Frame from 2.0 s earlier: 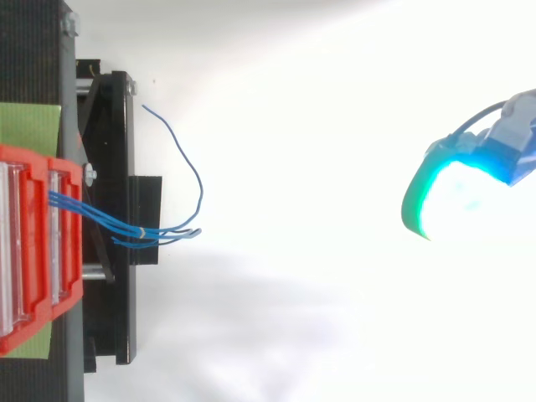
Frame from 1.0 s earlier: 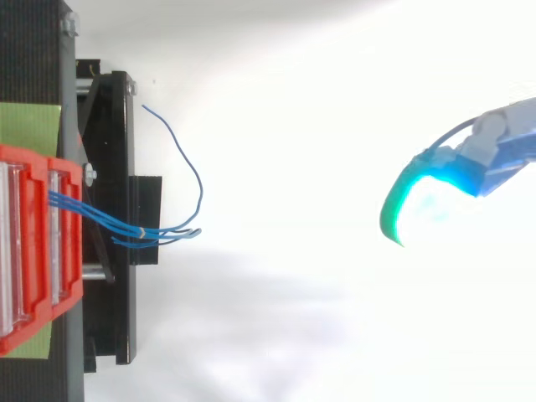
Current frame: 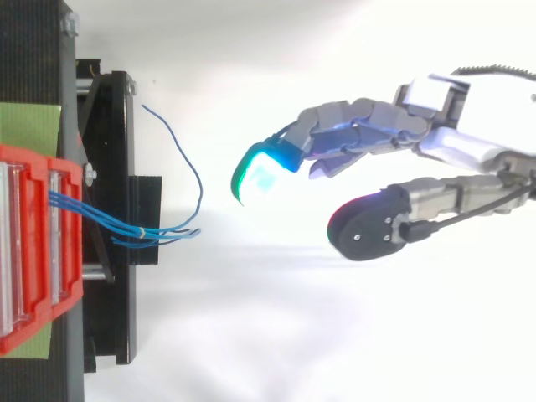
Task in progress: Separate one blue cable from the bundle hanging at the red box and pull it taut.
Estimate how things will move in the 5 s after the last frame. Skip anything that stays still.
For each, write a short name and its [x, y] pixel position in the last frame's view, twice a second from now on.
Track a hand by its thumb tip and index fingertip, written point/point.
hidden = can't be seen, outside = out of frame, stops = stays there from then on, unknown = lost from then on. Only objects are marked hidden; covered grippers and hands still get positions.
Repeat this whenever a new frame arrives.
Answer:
blue cable bundle: [147, 223] [147, 223] [147, 223] [147, 228] [149, 243] [145, 244] [140, 242] [137, 240] [138, 241] [142, 242] [151, 243]
five-fingered robot hand: [327, 227]/[249, 203] [284, 220]/[213, 186] [226, 236]/[173, 206] [198, 264]/[153, 236] [193, 301]/[147, 262] [180, 307]/[137, 267] [165, 306]/[126, 267] [156, 301]/[119, 266] [154, 301]/[118, 268] [154, 307]/[119, 273] [150, 299]/[126, 281]

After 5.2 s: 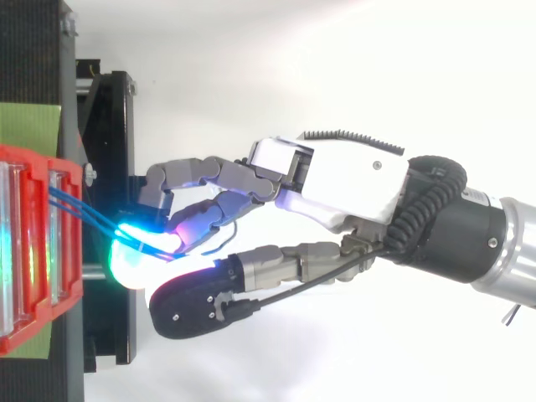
blue cable bundle: [154, 243] [156, 244] [158, 249] [161, 245] [164, 243] [167, 241] [171, 238] [175, 236] [170, 239] stops
five-fingered robot hand: [149, 296]/[128, 284] [148, 285]/[133, 289] [158, 300]/[140, 289] [156, 281]/[151, 288] [158, 277]/[157, 286] [159, 274]/[163, 284] [161, 275]/[169, 283] [164, 287]/[172, 283] [166, 286]/[171, 282] [161, 271]/[169, 281] [165, 282]/[168, 277]

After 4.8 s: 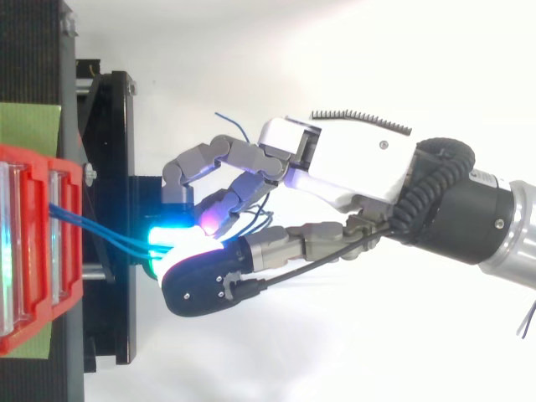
blue cable bundle: [174, 234] [166, 235] [165, 227] [174, 226] [169, 219] [167, 203] [169, 214] [170, 225] [169, 231] [168, 235] [172, 239]
five-fingered robot hand: [162, 277]/[168, 281] [169, 290]/[167, 272] [161, 250]/[169, 266] [162, 258]/[171, 266] [171, 265]/[174, 255] [165, 209]/[176, 237] [167, 222]/[176, 236] [170, 235]/[176, 234] [178, 237]/[182, 237] [177, 240]/[183, 245] [173, 237]/[179, 249]

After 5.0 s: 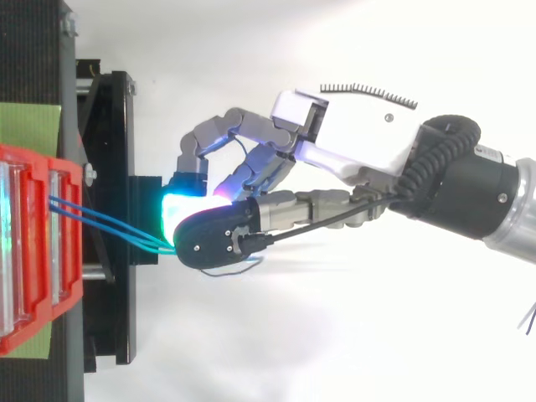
blue cable bundle: [172, 239] [176, 245] [174, 252] [178, 267] [182, 267] [183, 265] [181, 261] [178, 258] [180, 261] [183, 265] [186, 270]
five-fingered robot hand: [173, 237]/[179, 249] [173, 249]/[176, 255] [180, 261]/[181, 271] [187, 291]/[186, 296] [194, 307]/[190, 296] [189, 300]/[187, 291] [187, 293]/[184, 286] [185, 287]/[181, 281] [189, 294]/[184, 279] [196, 306]/[187, 279] [202, 317]/[191, 279]

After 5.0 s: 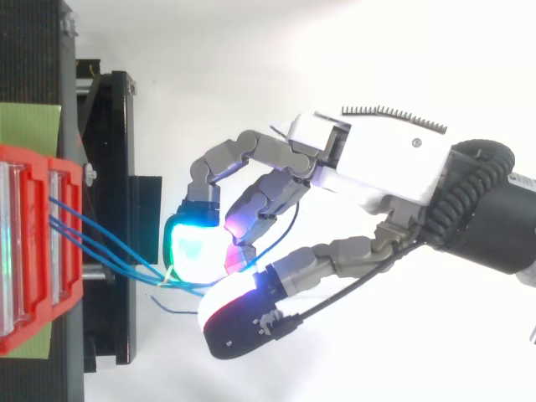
five-fingered robot hand: [202, 317]/[191, 279] [190, 297]/[192, 280] [189, 279]/[191, 280] [188, 281]/[189, 281] [189, 290]/[189, 281] [193, 301]/[188, 280] [193, 304]/[188, 282] [192, 294]/[189, 281] [199, 307]/[190, 280] [203, 312]/[189, 281] [190, 286]/[189, 279]

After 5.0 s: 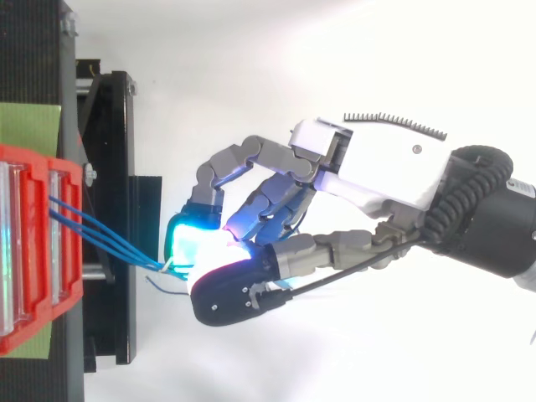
five-fingered robot hand: [190, 286]/[189, 279] [195, 291]/[192, 279] [197, 290]/[194, 280] [206, 300]/[194, 278] [210, 310]/[194, 277] [205, 303]/[193, 278] [198, 291]/[193, 279] [197, 292]/[192, 280] [199, 298]/[192, 281] [199, 297]/[193, 280] [196, 284]/[195, 279]

